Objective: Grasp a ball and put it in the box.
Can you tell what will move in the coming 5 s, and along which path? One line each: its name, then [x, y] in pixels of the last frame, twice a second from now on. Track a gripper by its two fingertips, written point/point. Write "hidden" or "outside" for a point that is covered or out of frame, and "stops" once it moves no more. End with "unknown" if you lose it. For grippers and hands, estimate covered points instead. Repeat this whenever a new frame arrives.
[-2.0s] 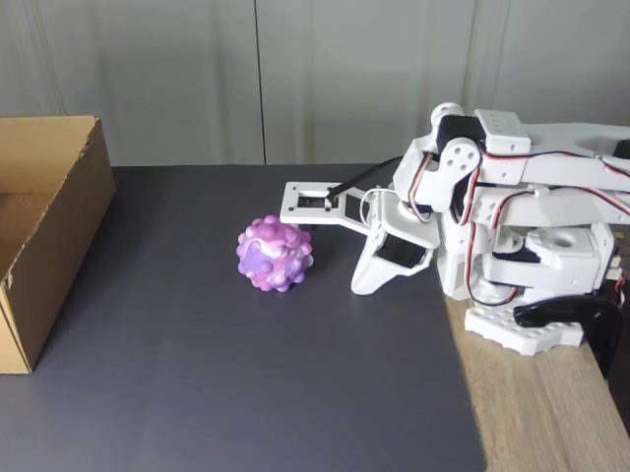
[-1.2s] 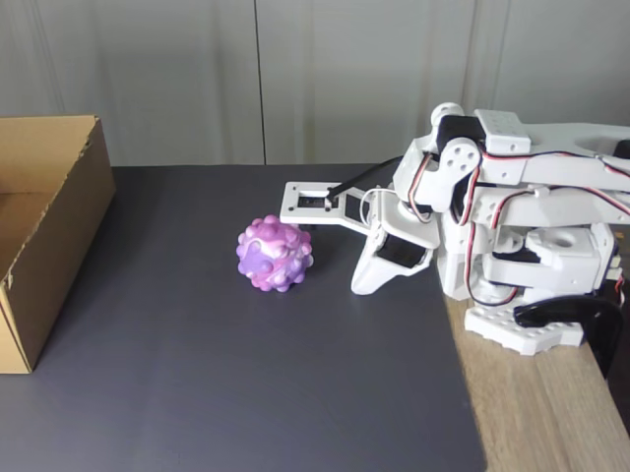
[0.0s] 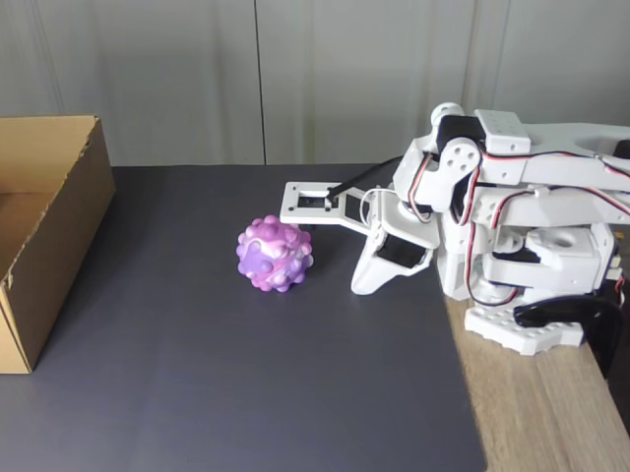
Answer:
gripper: [220, 176]/[221, 176] [220, 176]/[221, 176] [220, 176]/[221, 176] [224, 168]/[224, 168] [227, 162]/[227, 162] [219, 128]/[219, 128] [201, 35]/[201, 35] outside/[144, 0] [145, 39]/[161, 91] [138, 73]/[162, 138] [135, 100]/[162, 165]

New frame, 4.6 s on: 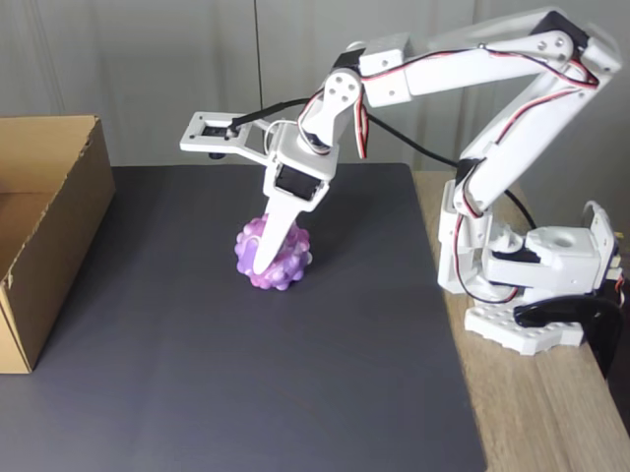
pink and purple bumpy ball: [273, 252] [273, 250] [274, 248] [230, 204] [174, 149] [104, 112] [30, 80] hidden hidden hidden [8, 256]
gripper: [137, 80]/[162, 146] [133, 106]/[161, 170] [128, 127]/[145, 165] [128, 99]/[136, 118] outside outside outside outside outside outside outside

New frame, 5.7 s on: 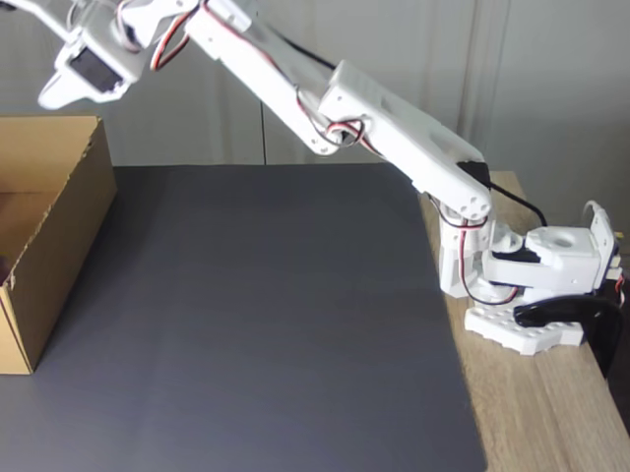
gripper: outside outside outside outside [109, 3]/[109, 4] [187, 43]/[187, 43] [218, 45]/[218, 46] [216, 77]/[216, 77] [215, 106]/[216, 106] [219, 131]/[219, 132] [222, 172]/[222, 172]

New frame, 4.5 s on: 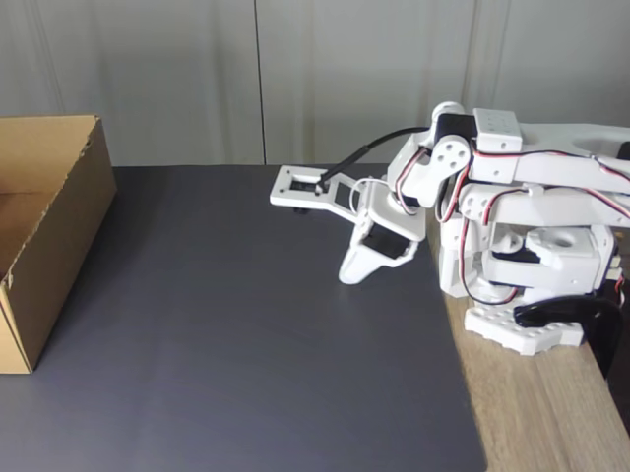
gripper: [219, 131]/[219, 132] [222, 172]/[222, 172] stops

